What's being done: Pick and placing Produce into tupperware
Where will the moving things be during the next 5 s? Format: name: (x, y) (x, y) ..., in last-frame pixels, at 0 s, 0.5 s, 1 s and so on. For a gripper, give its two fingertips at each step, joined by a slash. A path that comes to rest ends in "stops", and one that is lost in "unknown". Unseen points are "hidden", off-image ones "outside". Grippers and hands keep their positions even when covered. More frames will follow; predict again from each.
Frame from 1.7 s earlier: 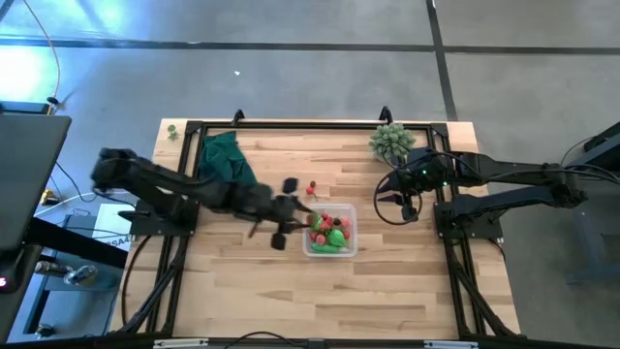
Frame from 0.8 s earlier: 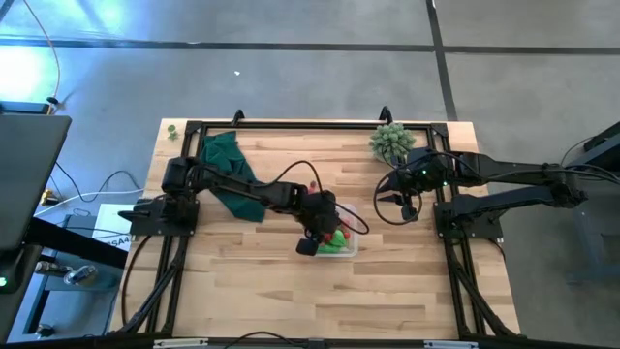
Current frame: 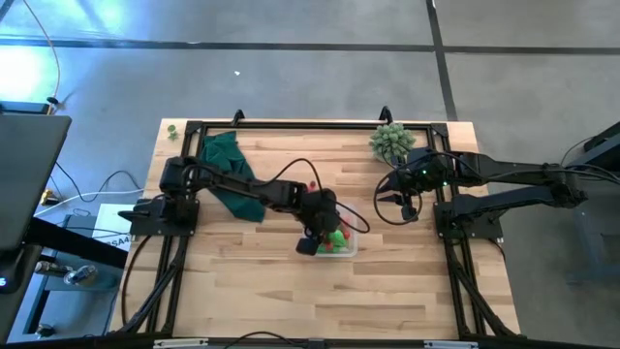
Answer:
robot's left gripper: (334, 233)/(329, 244) (337, 216)/(333, 226) (323, 210)/(318, 219) (309, 186)/(304, 194) (316, 168)/(310, 176) (312, 177)/(305, 183) (315, 175)/(309, 182) (311, 182)/(307, 189) (311, 188)/(308, 195) (316, 181)/(313, 188) (313, 180)/(308, 187)

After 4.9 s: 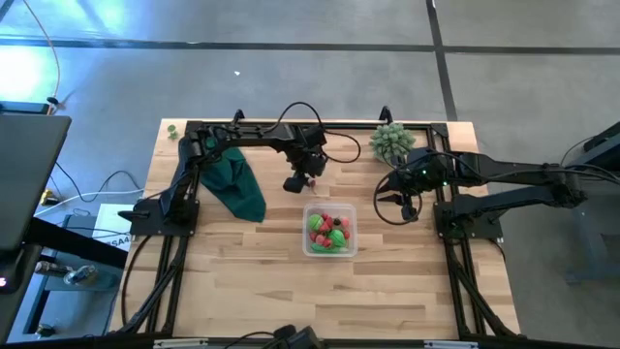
robot's left gripper: (314, 178)/(310, 186) (315, 178)/(309, 185) (316, 177)/(309, 184) (316, 181)/(309, 188) (314, 185)/(308, 191) (312, 185)/(306, 191) (311, 184)/(306, 190) (308, 187)/(306, 190) (309, 186)/(306, 189) (316, 174)/(314, 178) (318, 215)/(315, 219)

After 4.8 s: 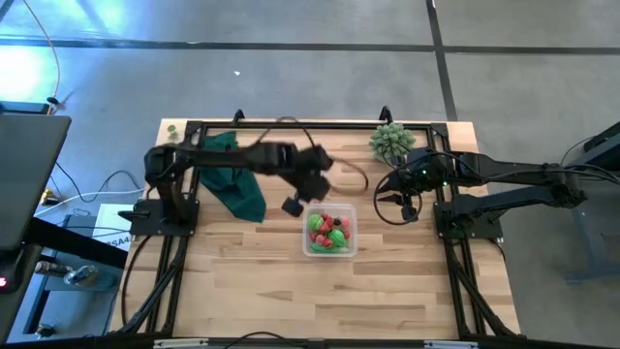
clear plastic container: (330, 230) (328, 234) (325, 238) stops
small red fruit: (327, 242) hidden hidden hidden hidden hidden hidden (305, 258) stops
robot's left gripper: (324, 192)/(321, 196) (313, 240)/(310, 244) (316, 248)/(313, 251) (311, 261)/(308, 265) (312, 258)/(307, 264) (318, 247)/(311, 256) (318, 198)/(314, 207) (319, 193)/(316, 202) (320, 197)/(318, 206) (322, 198)/(320, 207) (316, 197)/(315, 206)

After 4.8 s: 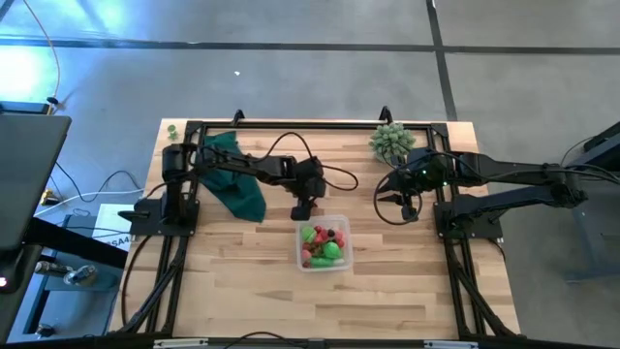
robot's left gripper: (319, 197)/(317, 206) (316, 196)/(315, 204) (314, 196)/(314, 205) (313, 195)/(313, 203) (316, 198)/(315, 206) (315, 198)/(315, 205) (315, 198)/(314, 205) (315, 183)/(314, 189) (330, 208)/(327, 216) (328, 240)/(324, 246) (329, 241)/(325, 248)

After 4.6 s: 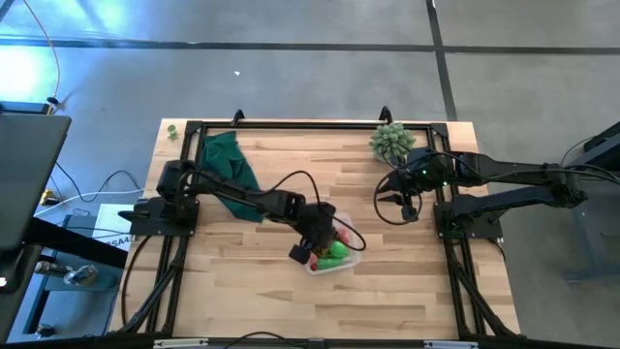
robot's left gripper: (329, 241)/(325, 247) (331, 241)/(326, 248) (332, 241)/(325, 252) (334, 242)/(327, 250) (314, 202)/(313, 204) (274, 181)/(274, 181) (247, 179)/(247, 179) (229, 178)/(229, 178) (237, 185)/(237, 185) (245, 193)/(245, 193) (245, 194)/(245, 194)

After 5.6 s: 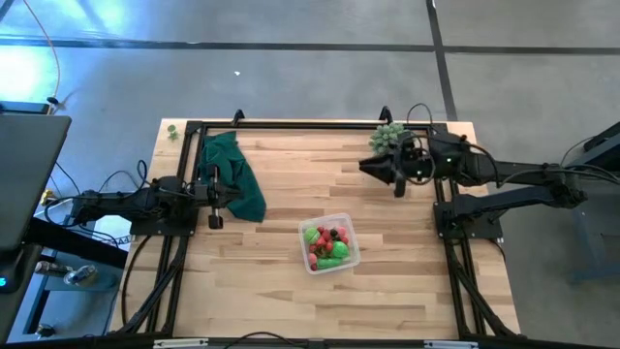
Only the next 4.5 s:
robot's right gripper: (360, 169)/(360, 165) (446, 136)/(444, 129) (446, 146)/(445, 142) (414, 165)/(414, 163) (392, 184)/(392, 182) (385, 191)/(385, 189) stops

